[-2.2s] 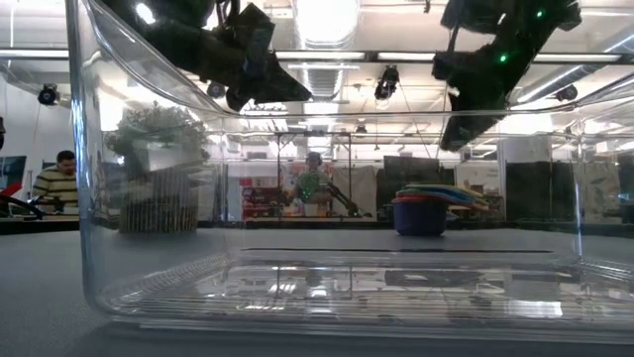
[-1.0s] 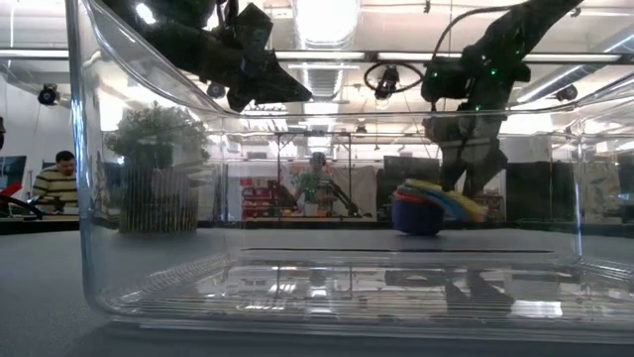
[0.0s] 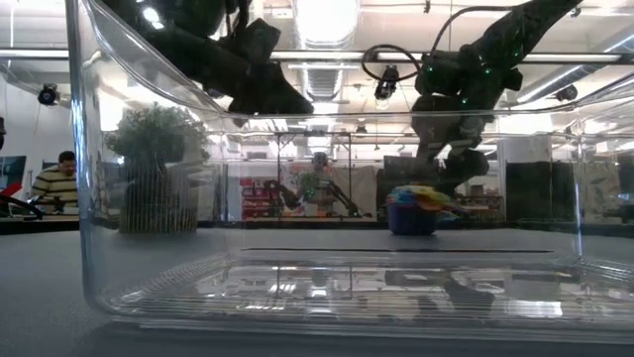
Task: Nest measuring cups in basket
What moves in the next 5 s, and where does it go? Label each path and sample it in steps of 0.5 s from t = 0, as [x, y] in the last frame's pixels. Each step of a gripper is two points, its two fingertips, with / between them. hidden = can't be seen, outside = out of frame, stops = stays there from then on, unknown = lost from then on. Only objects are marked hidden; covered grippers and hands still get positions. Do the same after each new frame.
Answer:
stack of colorful measuring cups: [416, 208] [411, 209] [411, 209] [412, 209] [412, 209] [413, 209] [410, 209] [405, 210] stops
robot's left gripper: [312, 111]/[312, 111] [344, 127]/[344, 127] [367, 143]/[367, 143] [381, 199]/[381, 199] [381, 204]/[381, 204] [385, 202]/[385, 202] [392, 197]/[392, 197] [398, 193]/[398, 193] [376, 163]/[376, 163] [336, 123]/[336, 123] [304, 126]/[304, 126]
robot's right gripper: [419, 172]/[438, 193] [415, 159]/[432, 184] [463, 163]/[472, 169] [466, 187]/[468, 188] [463, 196]/[463, 196] [455, 215]/[455, 215] [440, 208]/[440, 208] [427, 200]/[427, 200] [429, 178]/[429, 178] [411, 162]/[422, 172] [395, 150]/[418, 173]

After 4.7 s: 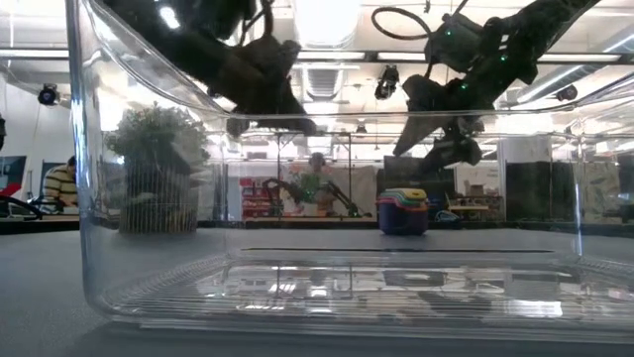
stack of colorful measuring cups: [402, 211] [402, 211] [402, 211] [403, 211] [404, 210] [403, 204] [401, 195] [397, 175] [386, 130] [369, 72] [372, 42]
robot's left gripper: [315, 128]/[315, 128] [306, 123]/[306, 123] [303, 128]/[303, 128] [301, 132]/[301, 132] [301, 132]/[301, 132] [299, 135]/[299, 135] [299, 135]/[299, 135] [297, 133]/[297, 133] [270, 91]/[270, 91] [241, 77]/[241, 77] [242, 80]/[242, 80]
robot's right gripper: [398, 154]/[415, 171] [395, 151]/[422, 171] [393, 176]/[427, 188] [392, 210]/[429, 213] [399, 215]/[427, 214] [413, 218]/[423, 216] [420, 203]/[427, 201] [426, 170]/[432, 171] [426, 145]/[429, 147] [423, 82]/[421, 92] [464, 60]/[451, 82]

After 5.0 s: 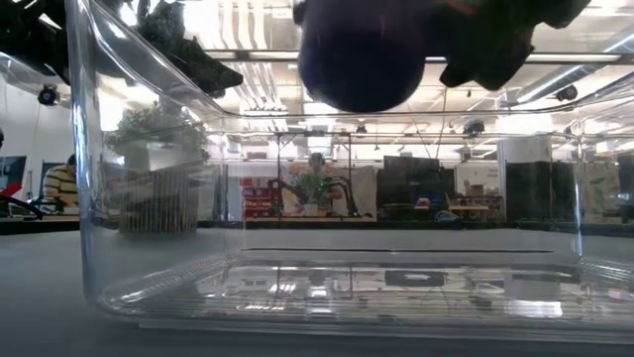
stack of colorful measuring cups: [372, 42] [367, 25] [352, 110] [341, 178] [345, 185] [366, 194] [366, 194] [366, 194] [352, 193] [339, 192] [333, 190]
clear plastic basket: [374, 178] [374, 178] [376, 178] [382, 177] [413, 172] [426, 173] [426, 173] [426, 173] [416, 171] [402, 170] [386, 168]
robot's left gripper: [242, 80]/[242, 80] [243, 83]/[243, 83] [251, 91]/[251, 91] [252, 87]/[252, 87] [253, 86]/[253, 86] [253, 85]/[253, 85] [262, 104]/[262, 104] [327, 142]/[327, 142] [323, 170]/[323, 170] [303, 175]/[303, 175] [293, 169]/[293, 169]
robot's right gripper: [464, 60]/[451, 82] [464, 29]/[447, 58] [474, 119]/[451, 138] [473, 203]/[450, 207] [508, 81]/[448, 129] [475, 73]/[432, 108] [457, 70]/[448, 87] outside outside [552, 145]/[552, 145] [505, 155]/[505, 155]

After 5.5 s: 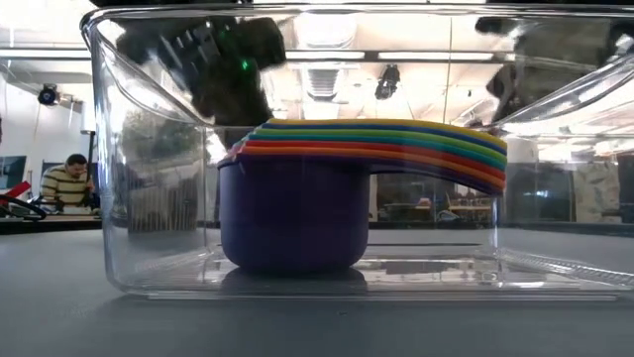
robot's left gripper: [282, 148]/[282, 148] [259, 12]/[259, 12] outside outside [150, 21]/[150, 21] [138, 35]/[138, 35] [137, 70]/[137, 70] [134, 74]/[134, 74] stops
robot's right gripper: [494, 142]/[494, 142] [466, 3]/[466, 3] outside [539, 2]/[539, 2] [535, 33]/[535, 33] [544, 38]/[544, 38] [541, 64]/[541, 64] [543, 78]/[543, 78] stops

